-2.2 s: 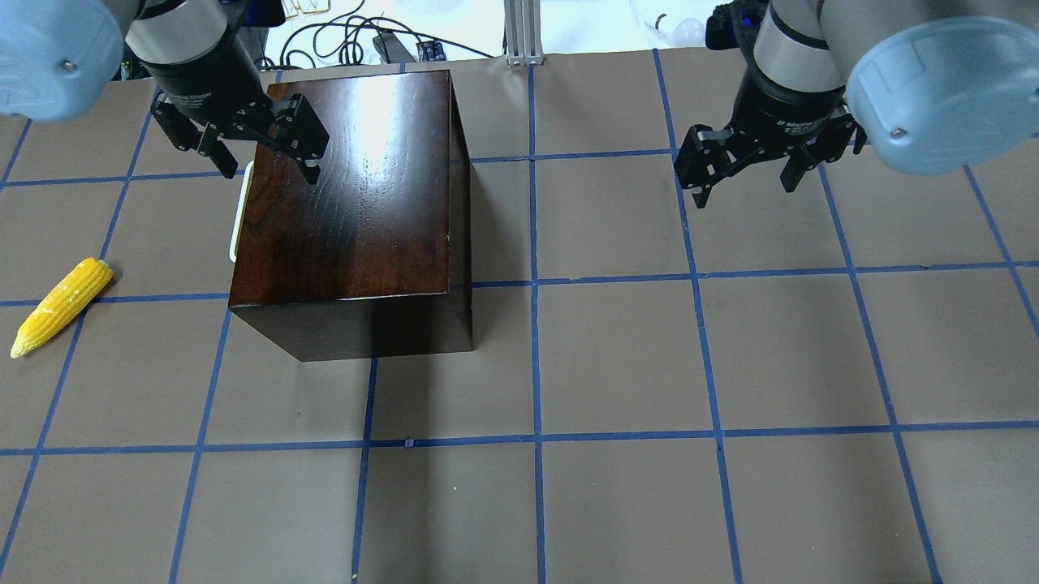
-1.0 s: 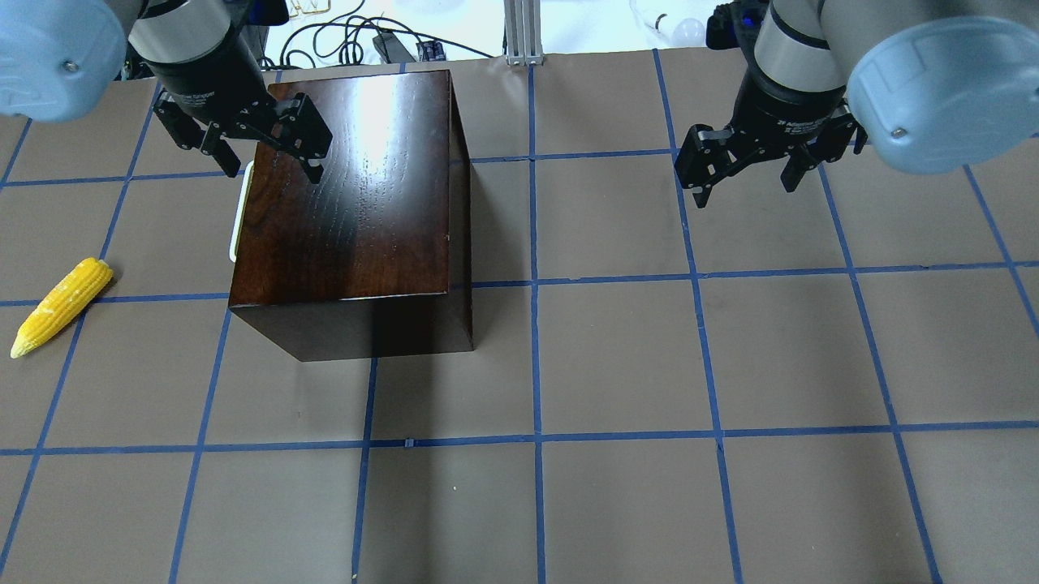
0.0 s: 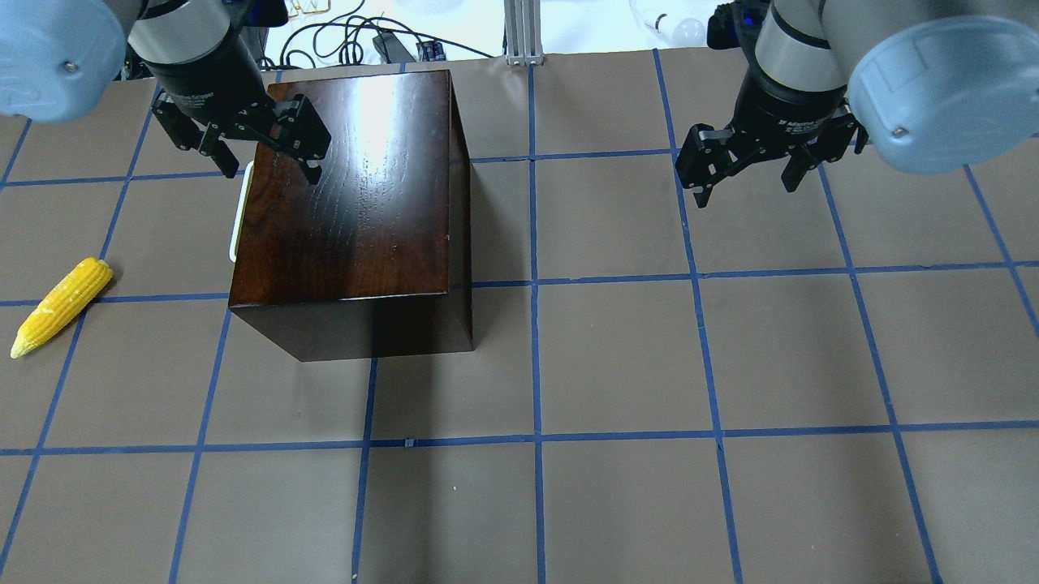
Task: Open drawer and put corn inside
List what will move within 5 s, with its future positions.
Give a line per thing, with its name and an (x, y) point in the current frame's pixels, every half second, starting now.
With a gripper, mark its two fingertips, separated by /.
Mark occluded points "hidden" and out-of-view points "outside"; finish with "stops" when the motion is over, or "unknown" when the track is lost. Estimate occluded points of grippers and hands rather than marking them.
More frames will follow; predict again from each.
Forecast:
robot's left gripper: (239, 171)/(315, 175) (224, 165)/(300, 169) (130, 168)/(205, 168) (85, 188)/(151, 188) (123, 196)/(177, 196) (170, 209)/(217, 205) (190, 211)/(235, 206) (199, 209)/(243, 201) (209, 211)/(251, 202) stops

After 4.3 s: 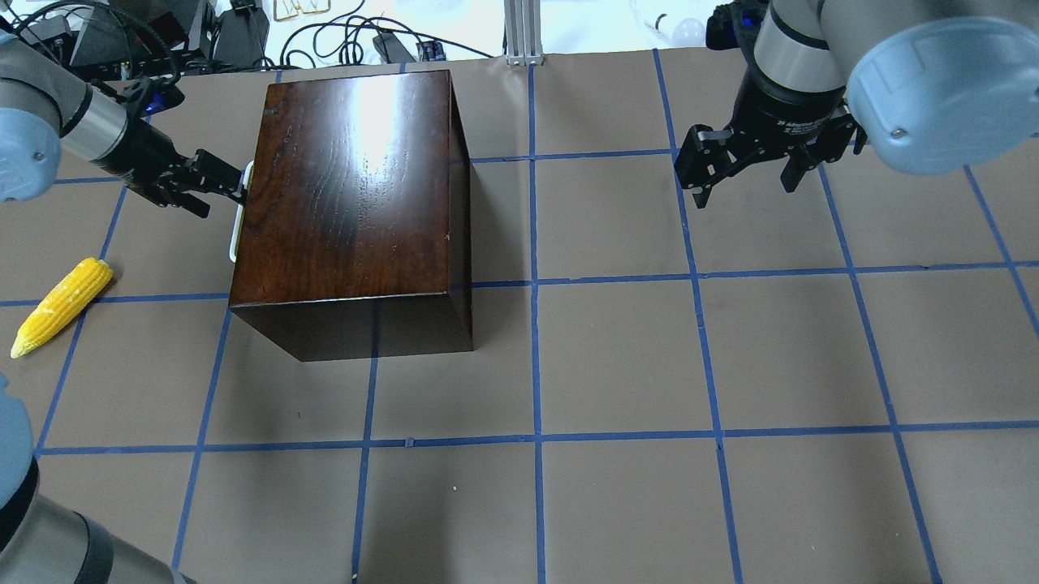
wooden drawer with white handle: (325, 209) (321, 210) (317, 210) (314, 211) (304, 212) (294, 212) (282, 213) (268, 214) (255, 214) (242, 215) (232, 216)
robot's left gripper: (211, 213)/(253, 203) (214, 216)/(255, 207) (209, 215)/(251, 206) (199, 214)/(242, 207) (187, 205)/(231, 202) (178, 207)/(222, 205) (164, 206)/(207, 206) (151, 207)/(194, 208) (143, 201)/(186, 203) (126, 204)/(168, 205) (116, 199)/(159, 202)

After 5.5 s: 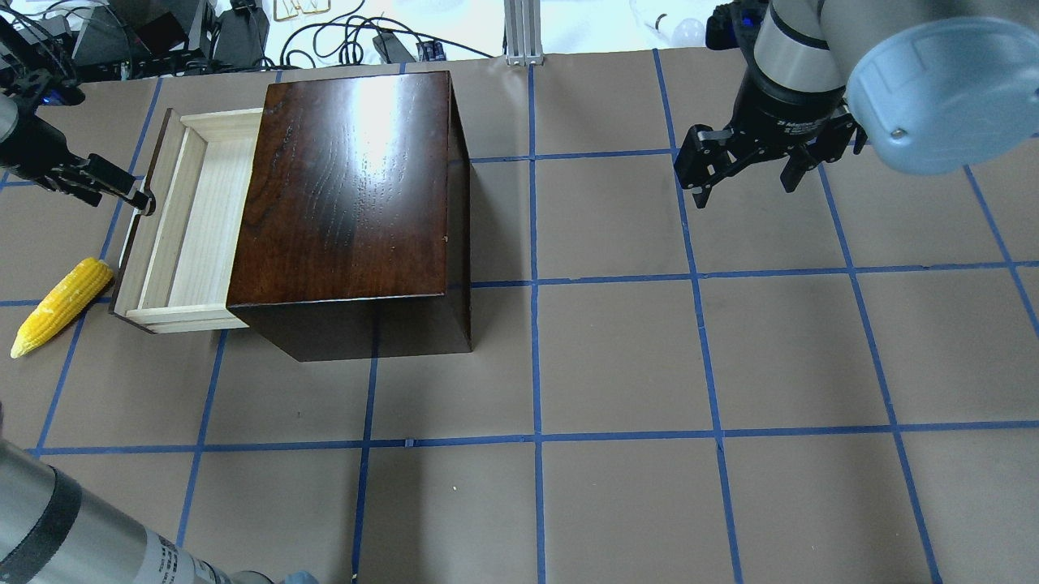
yellow corn cob: (62, 305) (62, 305) (62, 305) (62, 305) (62, 305) (62, 305) (62, 305) (62, 305) (57, 301) (42, 284) (26, 268)
robot's left gripper: (101, 201)/(144, 204) (80, 195)/(126, 197) (30, 198)/(76, 206) (7, 221)/(41, 246) (17, 251)/(40, 282) (34, 269)/(52, 301) (48, 280)/(66, 311) (59, 287)/(77, 318) (58, 291)/(77, 323) (53, 306)/(62, 321) (29, 282)/(40, 298)

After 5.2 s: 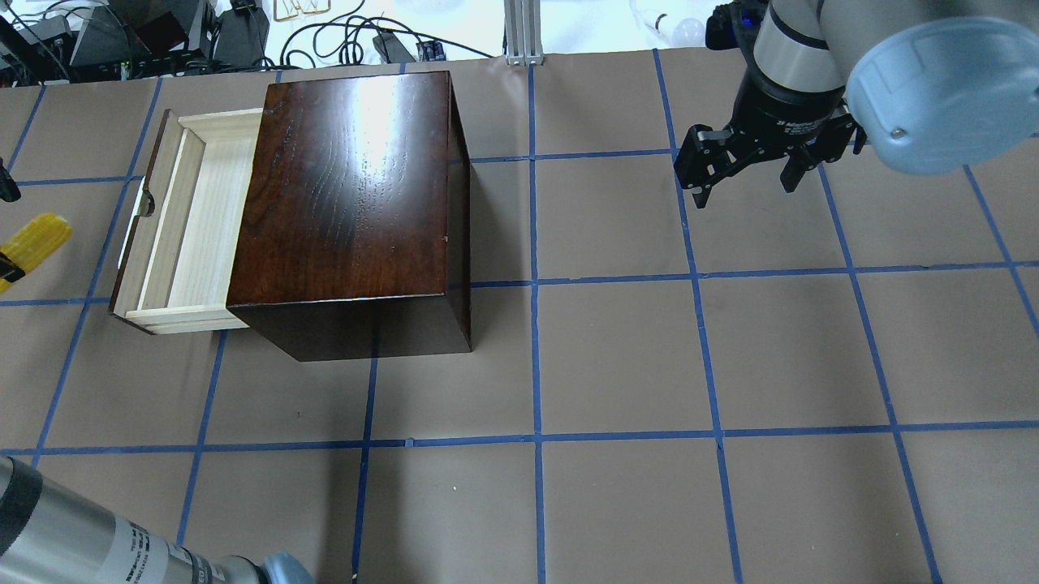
yellow corn cob: (18, 260) (31, 224) (44, 188) (66, 161) (119, 161) (189, 195) (199, 211) (203, 212) stops
robot's left gripper: (6, 263)/(18, 278) outside (7, 186)/(21, 194) (61, 167)/(77, 171) (139, 174)/(156, 175) (182, 203)/(199, 203) (193, 219)/(209, 219) (202, 223)/(217, 222) (196, 220)/(223, 219) (165, 201)/(222, 201) (159, 163)/(226, 159)

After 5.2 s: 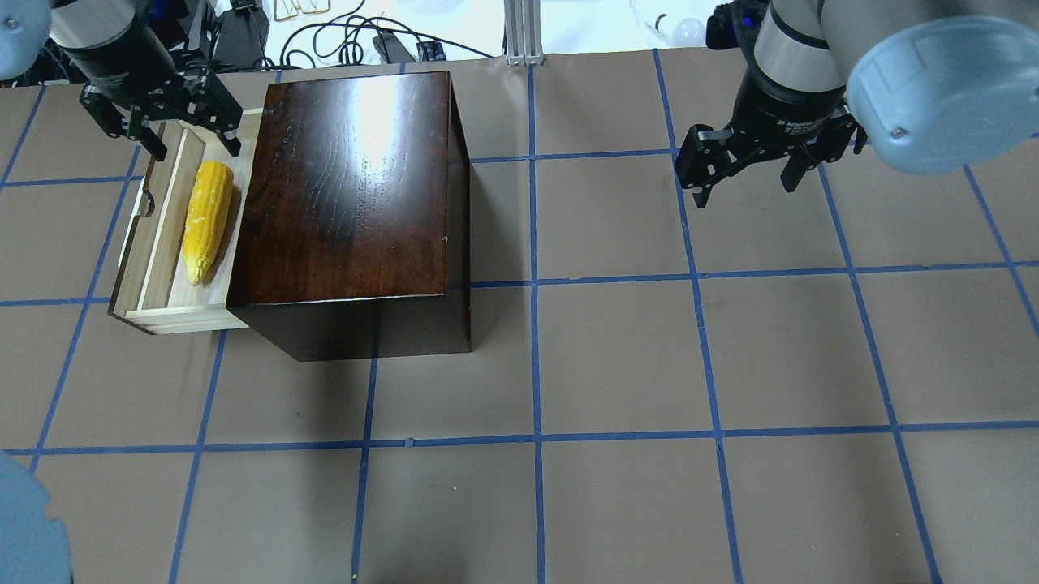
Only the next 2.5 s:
robot's left gripper: (186, 150)/(257, 143) (239, 163)/(312, 154) (248, 188)/(323, 179) (241, 202)/(318, 193) (241, 209)/(319, 198) (243, 208)/(322, 201)

